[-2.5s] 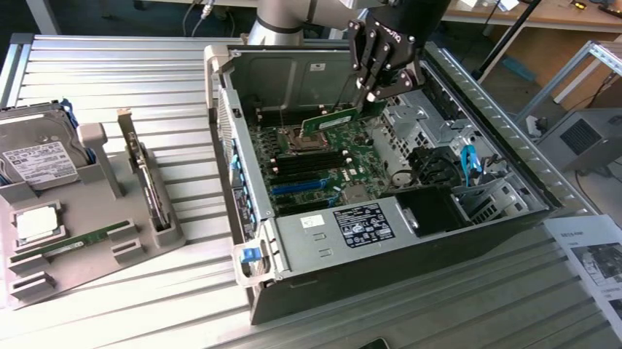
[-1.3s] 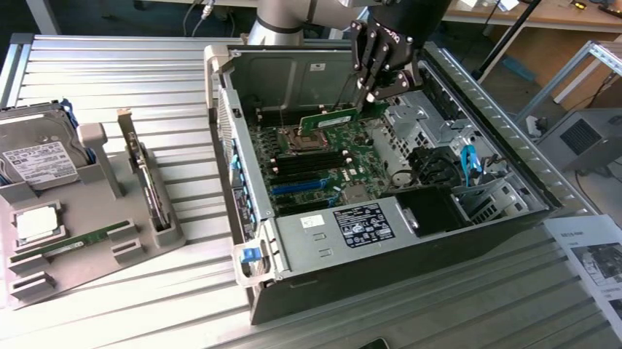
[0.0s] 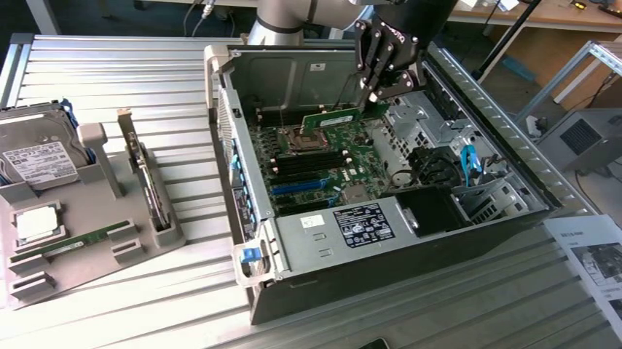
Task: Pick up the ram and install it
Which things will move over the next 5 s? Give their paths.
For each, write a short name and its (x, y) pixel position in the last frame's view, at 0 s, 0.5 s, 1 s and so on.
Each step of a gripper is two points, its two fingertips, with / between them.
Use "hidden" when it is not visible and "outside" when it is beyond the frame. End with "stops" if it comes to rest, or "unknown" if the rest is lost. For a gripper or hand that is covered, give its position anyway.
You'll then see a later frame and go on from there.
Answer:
green RAM stick: (345, 116) (345, 116) (344, 114) (343, 114) (343, 113) (342, 113) (341, 112) (340, 111) (338, 108) (335, 103) (334, 101)
gripper: (365, 107)/(366, 108) (365, 107)/(366, 108) (364, 106)/(365, 107) (363, 105)/(364, 106) (363, 105)/(364, 106) (362, 105)/(363, 106) (361, 104)/(361, 105) (360, 105)/(361, 106) (358, 103)/(359, 104) (353, 98)/(354, 98) (351, 95)/(352, 96)

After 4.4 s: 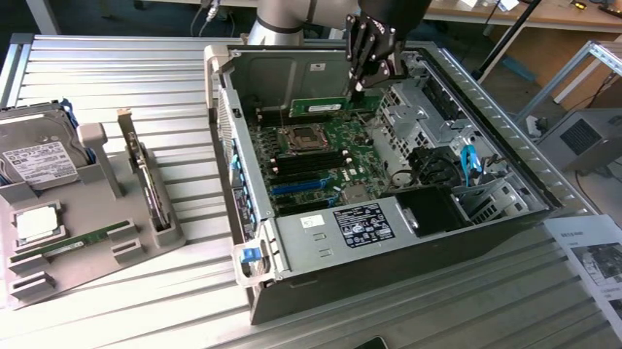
green RAM stick: (335, 104) (334, 101) (333, 103) (331, 106) (330, 110) (329, 114) (327, 118) (325, 124) (324, 128) (322, 132) (321, 135)
gripper: (354, 99)/(355, 100) (351, 95)/(352, 96) (350, 95)/(351, 96) (349, 100)/(349, 100) (347, 104)/(347, 105) (345, 108)/(346, 109) (344, 112)/(344, 113) (342, 118)/(342, 119) (340, 123)/(340, 124) (339, 126)/(339, 127) (337, 129)/(338, 130)

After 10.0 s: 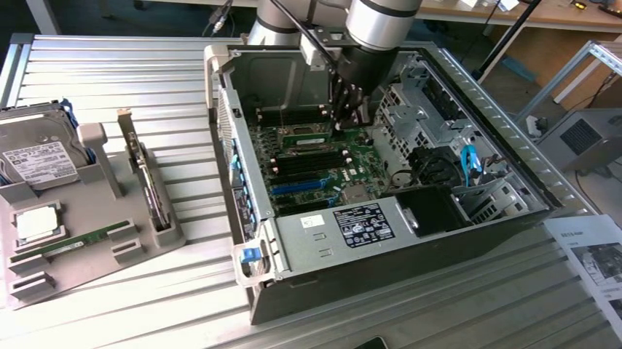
gripper: (336, 133)/(337, 134) (335, 135)/(336, 136) (335, 137)/(335, 138) (334, 139)/(334, 140) (334, 140)/(334, 141) stops

